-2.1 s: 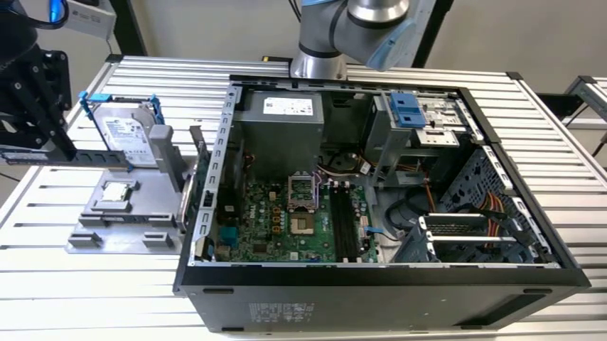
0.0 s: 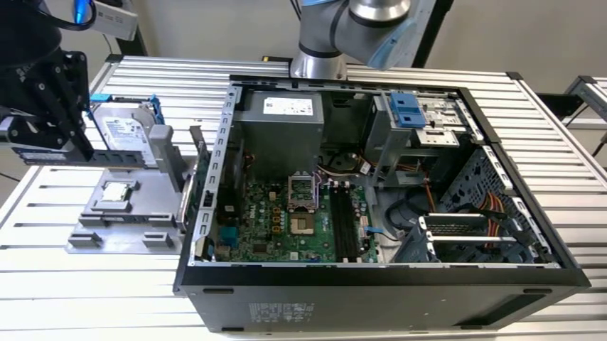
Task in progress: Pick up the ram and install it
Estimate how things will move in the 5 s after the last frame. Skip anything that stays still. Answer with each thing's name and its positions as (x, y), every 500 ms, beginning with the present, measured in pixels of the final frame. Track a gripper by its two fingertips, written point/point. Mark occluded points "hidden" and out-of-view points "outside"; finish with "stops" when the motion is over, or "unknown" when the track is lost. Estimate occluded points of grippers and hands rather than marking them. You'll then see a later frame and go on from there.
RAM stick: (81, 158) (85, 158) (90, 158) (94, 158) (99, 158) (103, 158) (108, 158) (112, 158) (117, 158) (121, 158) (125, 158)
gripper: (84, 155)/(84, 155) (88, 155)/(88, 155) (93, 155)/(93, 155) (97, 155)/(97, 155) (103, 156)/(103, 156) (108, 156)/(108, 156) (112, 156)/(112, 156) (117, 156)/(117, 156) (121, 156)/(121, 156) (125, 156)/(125, 156) (129, 156)/(129, 156)

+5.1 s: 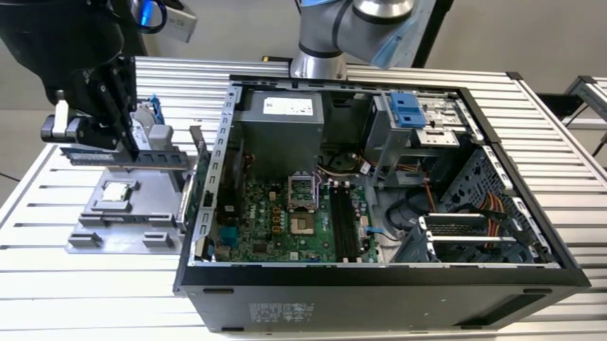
RAM stick: (126, 158) (130, 158) (133, 158) (137, 158) (141, 158) (145, 158) (149, 158) (153, 158) (157, 158) (161, 158) (164, 158)
gripper: (129, 156)/(129, 156) (133, 156)/(133, 156) (137, 156)/(137, 156) (141, 156)/(141, 156) (145, 156)/(145, 156) (149, 156)/(149, 156) (153, 156)/(153, 156) (157, 156)/(157, 156) (161, 156)/(161, 156) (164, 156)/(164, 156) (170, 156)/(170, 156)

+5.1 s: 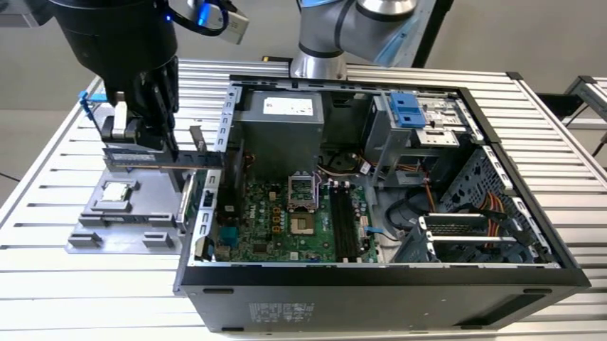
RAM stick: (165, 158) (168, 158) (172, 159) (175, 159) (178, 159) (180, 159) (183, 159) (186, 159) (189, 159) (193, 159) (196, 159)
gripper: (170, 156)/(170, 156) (174, 157)/(174, 157) (177, 157)/(177, 157) (179, 157)/(179, 157) (182, 157)/(182, 157) (185, 157)/(185, 157) (188, 157)/(188, 157) (191, 157)/(191, 157) (194, 157)/(194, 157) (198, 157)/(198, 157) (201, 157)/(201, 157)

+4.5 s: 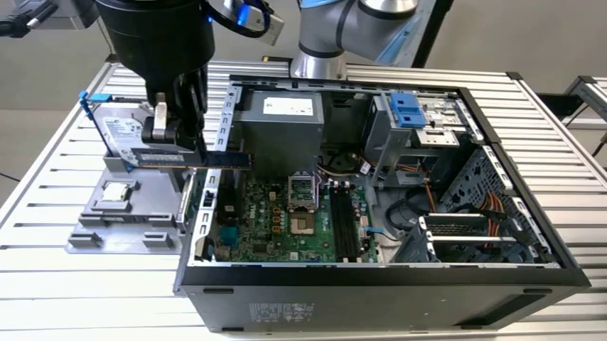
RAM stick: (193, 159) (196, 159) (200, 159) (204, 159) (210, 159) (217, 159) (223, 159) (229, 159) (234, 159) (240, 159) (245, 159)
gripper: (198, 157)/(198, 157) (201, 157)/(201, 157) (205, 157)/(205, 157) (209, 157)/(209, 157) (215, 157)/(215, 157) (221, 157)/(221, 157) (227, 157)/(227, 157) (233, 157)/(233, 157) (238, 157)/(238, 157) (244, 157)/(244, 157) (249, 157)/(249, 157)

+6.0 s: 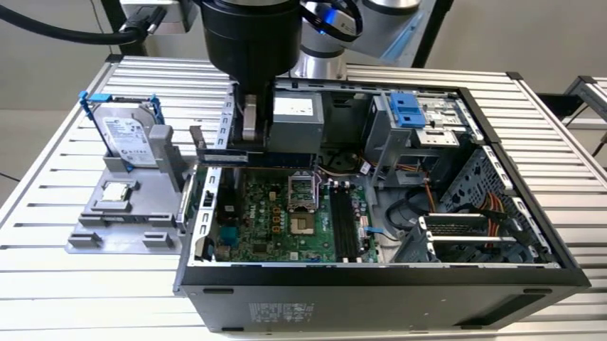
RAM stick: (256, 159) (261, 159) (266, 159) (271, 159) (277, 159) (283, 159) (288, 159) (294, 159) (300, 159) (305, 159) (310, 160)
gripper: (260, 158)/(260, 158) (265, 158)/(265, 158) (270, 158)/(270, 158) (276, 158)/(276, 158) (281, 158)/(281, 158) (286, 158)/(286, 158) (292, 158)/(292, 158) (297, 158)/(297, 158) (302, 158)/(302, 158) (308, 158)/(308, 158) (313, 158)/(313, 158)

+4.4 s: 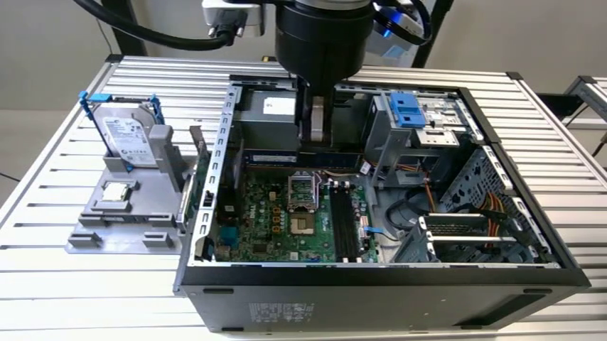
RAM stick: (303, 159) (309, 160) (314, 160) (319, 160) (324, 160) (329, 160) (334, 160) (339, 160) (343, 160) (348, 160) (351, 160)
gripper: (307, 158)/(307, 158) (312, 158)/(312, 158) (317, 158)/(317, 158) (322, 158)/(322, 158) (327, 158)/(327, 158) (332, 158)/(332, 158) (336, 158)/(336, 158) (341, 159)/(341, 159) (346, 159)/(346, 159) (350, 159)/(350, 159) (354, 159)/(354, 159)

